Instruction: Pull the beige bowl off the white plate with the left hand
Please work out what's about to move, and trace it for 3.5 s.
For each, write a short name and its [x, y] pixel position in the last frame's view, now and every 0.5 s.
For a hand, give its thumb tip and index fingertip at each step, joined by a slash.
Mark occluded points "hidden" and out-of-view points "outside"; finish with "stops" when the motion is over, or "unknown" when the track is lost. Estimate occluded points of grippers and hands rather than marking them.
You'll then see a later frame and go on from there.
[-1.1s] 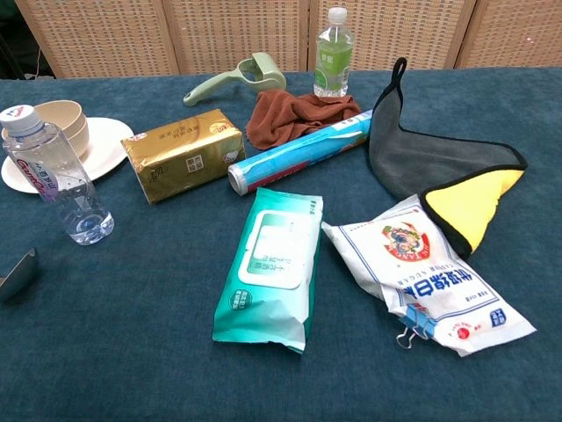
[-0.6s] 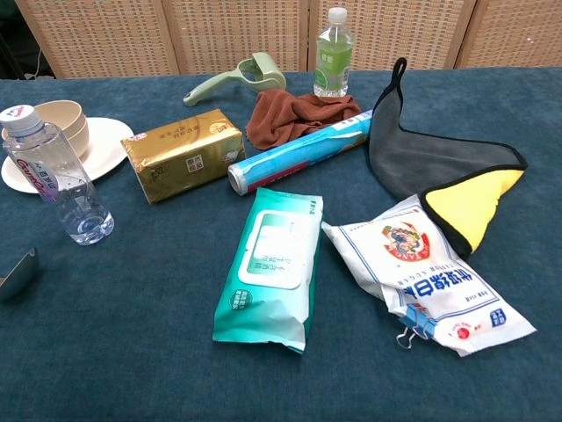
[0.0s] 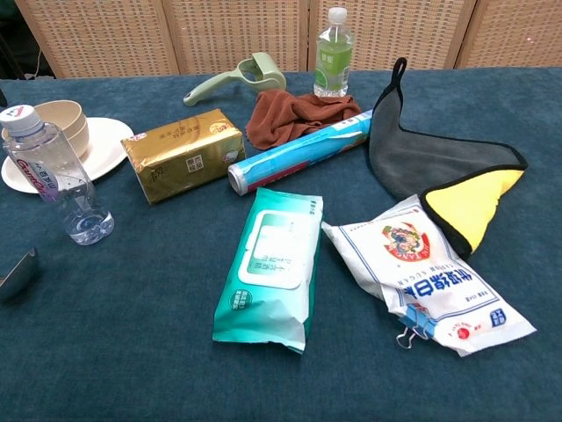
beige bowl: [45, 129] [45, 129] [45, 129] [44, 123] [41, 110] [0, 86] [0, 164] [11, 196]
left hand: [0, 141]/[5, 105] [6, 141]/[22, 104] [11, 147]/[29, 105] [12, 139]/[30, 106] [9, 130]/[22, 104] outside outside outside

